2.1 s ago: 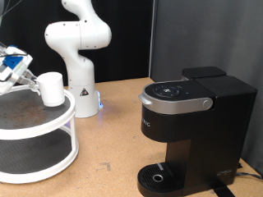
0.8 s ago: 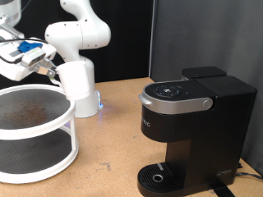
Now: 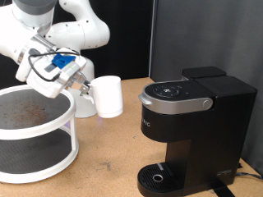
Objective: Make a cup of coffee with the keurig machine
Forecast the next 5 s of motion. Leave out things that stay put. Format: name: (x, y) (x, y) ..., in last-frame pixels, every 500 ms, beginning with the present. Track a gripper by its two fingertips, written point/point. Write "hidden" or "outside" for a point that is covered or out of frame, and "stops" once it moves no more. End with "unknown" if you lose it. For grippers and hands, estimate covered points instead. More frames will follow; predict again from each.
white mug: (106, 97) (104, 100) (97, 103) (100, 114) (103, 127) (107, 141) (114, 145) (129, 148) (143, 152) (149, 158) (155, 165)
robot gripper: (87, 90)/(90, 86) (85, 93)/(88, 89) (78, 95)/(81, 91) (82, 106)/(85, 102) (86, 119)/(89, 115) (90, 133)/(93, 129) (98, 138)/(101, 134) (113, 140)/(116, 137) (127, 145)/(130, 141) (134, 151)/(137, 147) (139, 157)/(142, 153)

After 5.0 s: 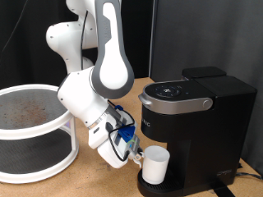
robot gripper: (139, 157)/(142, 153) (139, 159)/(141, 152) (130, 159)/(133, 143) (118, 147)/(122, 126) (111, 139)/(114, 119) (99, 121)/(105, 104) (100, 111)/(106, 93) (108, 92)/(113, 75) (116, 63)/(119, 49) (119, 43)/(122, 31) (132, 35)/(133, 25)

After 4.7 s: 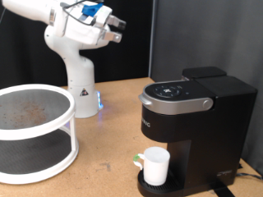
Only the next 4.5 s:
robot gripper: (119, 38)/(123, 25) (141, 34)/(140, 25) (149, 36)/(148, 30) (168, 31)/(153, 32) (178, 44)/(160, 43) (189, 57)/(167, 53) (185, 67)/(170, 63) (178, 75)/(171, 72) (172, 80)/(169, 79) (168, 85)/(166, 84)

